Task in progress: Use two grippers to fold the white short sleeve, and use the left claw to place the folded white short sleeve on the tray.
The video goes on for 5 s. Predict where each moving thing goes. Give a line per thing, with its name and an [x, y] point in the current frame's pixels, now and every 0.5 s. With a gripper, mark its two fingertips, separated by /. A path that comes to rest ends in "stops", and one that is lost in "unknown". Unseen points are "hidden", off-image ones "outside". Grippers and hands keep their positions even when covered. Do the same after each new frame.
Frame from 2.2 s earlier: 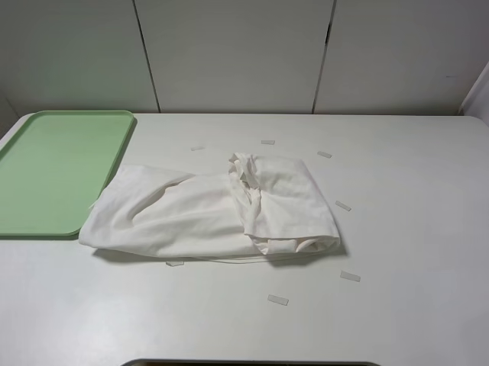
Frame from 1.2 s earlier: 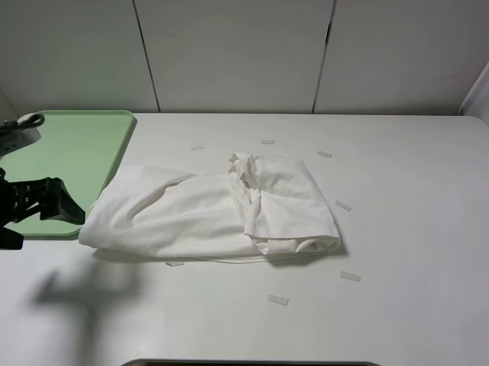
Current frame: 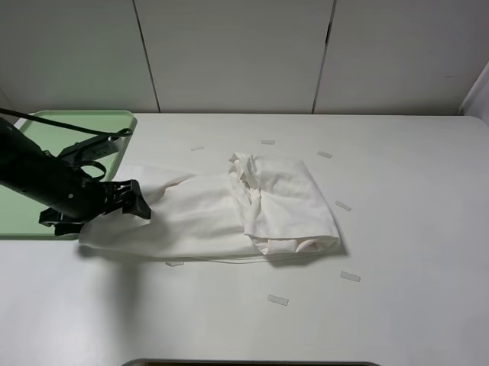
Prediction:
white short-sleeve shirt: [214, 210] [217, 211] [179, 216] [154, 217] [147, 213] [170, 213] [185, 217] [188, 218] [187, 218] [189, 216] [191, 214]
left gripper: [150, 216]/[103, 233] [141, 224]/[131, 228] [100, 218]/[94, 221] [86, 204]/[83, 208] [106, 182]/[103, 188] [161, 184]/[157, 190] [203, 206]/[199, 211] [226, 213]/[221, 218] [237, 207]/[231, 215] [223, 184]/[217, 196] [209, 160]/[203, 176]

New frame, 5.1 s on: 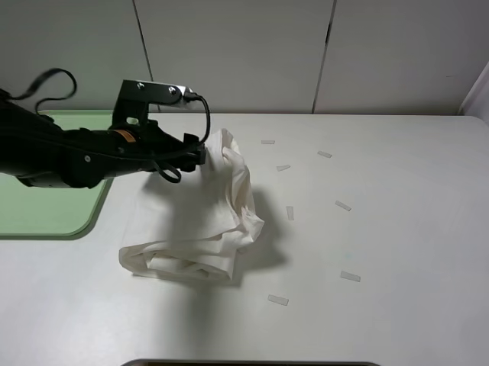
white short-sleeve shirt: [191, 213] [196, 217] [202, 220] [202, 220] [202, 220] [202, 220] [206, 219] [178, 201] [141, 186] [114, 176] [88, 166]
left gripper: [206, 155]/[199, 172] [231, 169]/[223, 181] [248, 178]/[240, 185] [173, 152]/[145, 158] [154, 195]/[113, 203] [172, 207]/[135, 216] [194, 215]/[163, 222] [163, 197]/[146, 202] [122, 181]/[118, 185] [97, 173]/[93, 177] [71, 165]/[67, 168]

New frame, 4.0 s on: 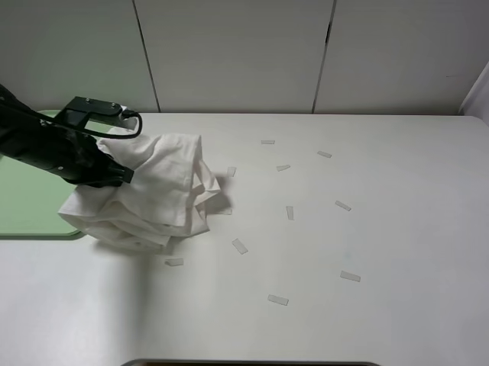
white short-sleeve shirt: [141, 186] [114, 176] [88, 166] [64, 160] [50, 165] [38, 166] [37, 167] [39, 169] stops
left gripper: [122, 181]/[118, 185] [97, 173]/[93, 177] [71, 165]/[67, 168] [46, 159]/[42, 162] [29, 159]/[25, 162] [40, 144]/[21, 157] [40, 128]/[19, 139] [61, 137]/[45, 145] [78, 141]/[67, 148] [72, 117]/[60, 127] outside

